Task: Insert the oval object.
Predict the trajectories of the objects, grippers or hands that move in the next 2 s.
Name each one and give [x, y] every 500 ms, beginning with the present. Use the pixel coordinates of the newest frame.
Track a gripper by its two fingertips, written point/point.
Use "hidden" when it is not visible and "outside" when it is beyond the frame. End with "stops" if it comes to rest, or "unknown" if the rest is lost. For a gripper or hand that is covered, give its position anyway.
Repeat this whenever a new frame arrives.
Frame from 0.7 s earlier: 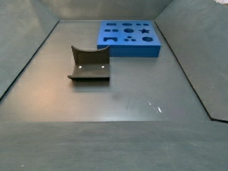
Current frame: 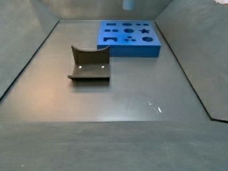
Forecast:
light blue oval peg: [129, 1] [128, 7] [128, 13] [128, 18] [129, 21]
robot gripper: outside [122, 4]/[134, 5] [123, 10]/[134, 11] [123, 16]/[135, 17] [123, 20]/[135, 20]

